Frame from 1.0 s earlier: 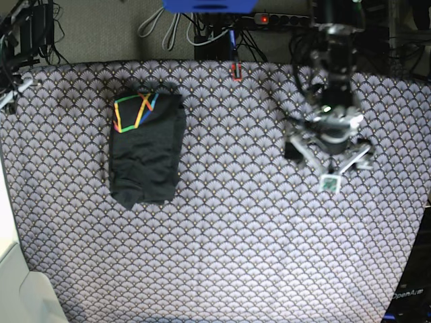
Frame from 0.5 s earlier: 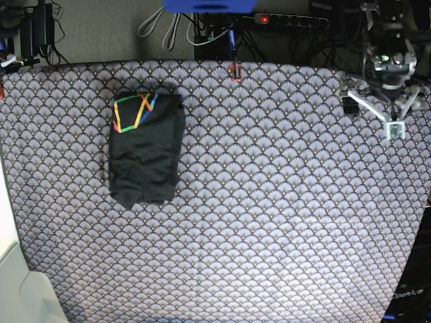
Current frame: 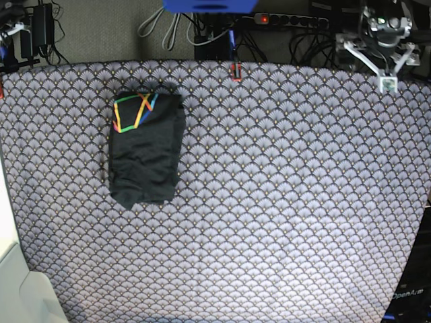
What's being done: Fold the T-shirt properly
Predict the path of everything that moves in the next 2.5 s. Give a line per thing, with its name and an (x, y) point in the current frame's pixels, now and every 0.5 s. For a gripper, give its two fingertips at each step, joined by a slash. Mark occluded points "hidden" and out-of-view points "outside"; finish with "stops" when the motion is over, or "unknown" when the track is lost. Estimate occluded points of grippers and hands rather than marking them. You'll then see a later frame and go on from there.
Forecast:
robot's left gripper: (395, 67)/(355, 69) (355, 25)/(338, 24) outside outside outside (292, 10)/(278, 11)
robot's right gripper: (6, 43)/(5, 43) (39, 7)/(38, 7) outside outside (123, 2)/(123, 2) (119, 7)/(118, 7)

